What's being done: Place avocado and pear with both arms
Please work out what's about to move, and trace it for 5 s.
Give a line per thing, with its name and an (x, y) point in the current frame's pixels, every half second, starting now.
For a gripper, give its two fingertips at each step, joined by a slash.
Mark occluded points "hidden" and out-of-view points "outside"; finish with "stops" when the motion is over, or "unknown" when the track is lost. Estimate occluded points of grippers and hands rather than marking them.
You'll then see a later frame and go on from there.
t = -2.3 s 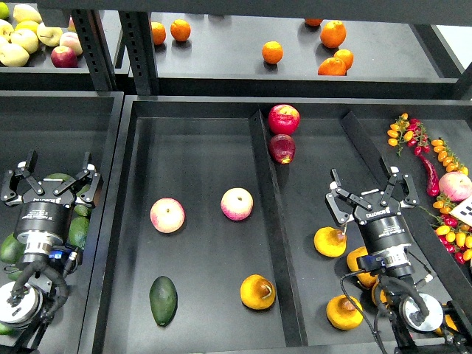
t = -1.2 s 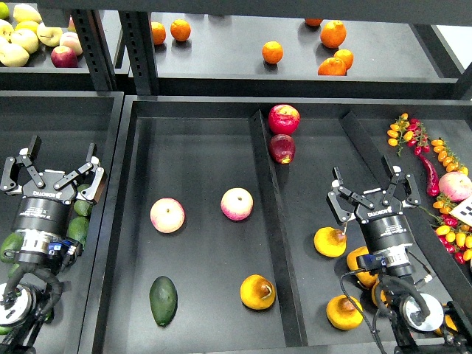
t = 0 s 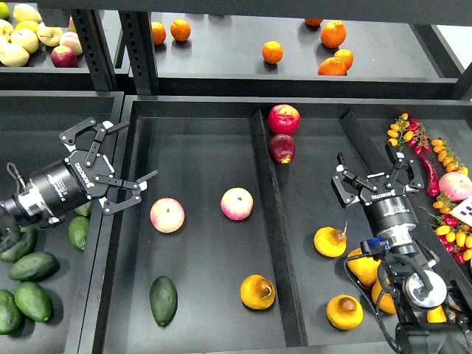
robot's left gripper: (141, 153)/(146, 202) (181, 192)/(169, 239) (166, 253)/(139, 289) (181, 270)/(150, 301) (175, 296)/(140, 321) (175, 290)/(140, 313) (174, 290)/(139, 312) (177, 291)/(142, 313) (179, 294)/(144, 315) (178, 303)/(149, 319) (169, 303)/(153, 313)
robot's right gripper: (391, 146)/(348, 152) (410, 148)/(366, 153) (433, 136)/(388, 141) (441, 135)/(395, 140) (442, 134)/(396, 139) (442, 136)/(396, 141) (441, 136)/(395, 141) (441, 136)/(395, 140) (442, 133)/(396, 138) (442, 132)/(396, 136) (447, 129)/(400, 133)

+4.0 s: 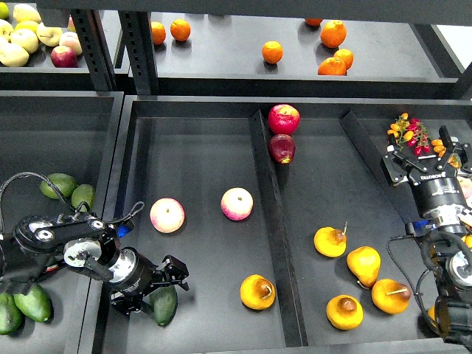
dark green avocado: (163, 300) (163, 301) (163, 301) (166, 301) (175, 297) (138, 280) (81, 259) (28, 239) (32, 244) (35, 250) (47, 252)
robot's left gripper: (179, 294)/(144, 315) (177, 303)/(150, 319) (169, 303)/(153, 313) (163, 304)/(155, 309) (175, 303)/(168, 307) (147, 250)/(139, 255) (64, 227)/(56, 234) (26, 240)/(17, 249) (34, 247)/(18, 263) (40, 251)/(19, 271) (42, 249)/(18, 271)
robot's right gripper: (442, 133)/(396, 138) (443, 132)/(396, 136) (447, 129)/(400, 133) (452, 128)/(404, 132) (452, 128)/(404, 132) (451, 134)/(403, 138) (449, 134)/(402, 138) (451, 133)/(403, 137) (446, 142)/(399, 147) (444, 139)/(397, 145) (422, 132)/(377, 147)

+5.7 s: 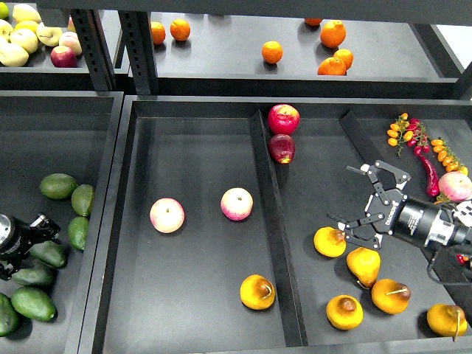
robot's left gripper: (50, 248)/(24, 272) (66, 247)/(40, 272) (74, 248)/(48, 272) (79, 250)/(53, 274) (81, 250)/(55, 274) (85, 250)/(59, 274) (88, 252)/(62, 275) stops
robot's right gripper: (349, 178)/(335, 221) (323, 227)/(327, 270) (297, 225)/(309, 265) (276, 246)/(295, 281) (261, 254)/(280, 288) (263, 257)/(280, 288) (259, 258)/(275, 289) (266, 255)/(284, 288) (264, 256)/(281, 289) (259, 266)/(277, 300) (259, 271)/(276, 303)

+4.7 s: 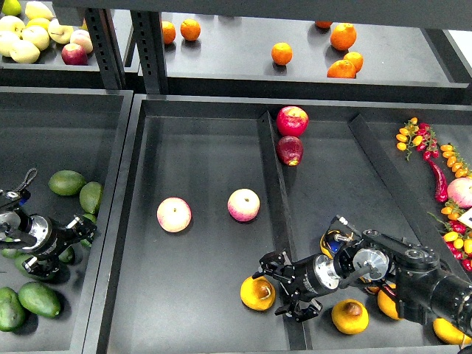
yellow pear: (257, 293) (258, 293) (256, 292) (256, 291) (270, 257) (304, 233) (325, 255) (333, 271) (339, 277) (345, 283) (349, 290)
robot's right gripper: (260, 268)/(277, 301) (258, 271)/(273, 300) (259, 278)/(264, 289) (263, 290)/(263, 291) (263, 255)/(263, 255) (318, 226)/(319, 226) (333, 249)/(333, 250) (340, 267)/(340, 268) (345, 269)/(345, 273) (351, 273)/(353, 283) (355, 271)/(365, 300)

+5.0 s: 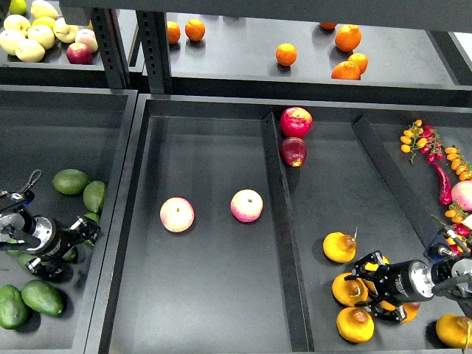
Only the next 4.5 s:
dark green avocado: (59, 250) (59, 250) (52, 248) stops
robot's left gripper: (94, 253)/(68, 277) (98, 241)/(68, 269) (112, 178)/(100, 215) (104, 127)/(112, 168) (133, 106)/(159, 142) (141, 66)/(180, 97) (131, 99)/(170, 128) (129, 129)/(168, 157) (123, 145)/(162, 172) (125, 146)/(164, 173)
robot's right gripper: (356, 270)/(365, 301) (362, 262)/(374, 300) (365, 202)/(363, 241) (350, 169)/(335, 206) (309, 132)/(277, 157) (353, 107)/(313, 121) (340, 115)/(301, 136) (342, 139)/(303, 159) (342, 160)/(303, 180) (341, 162)/(302, 182)

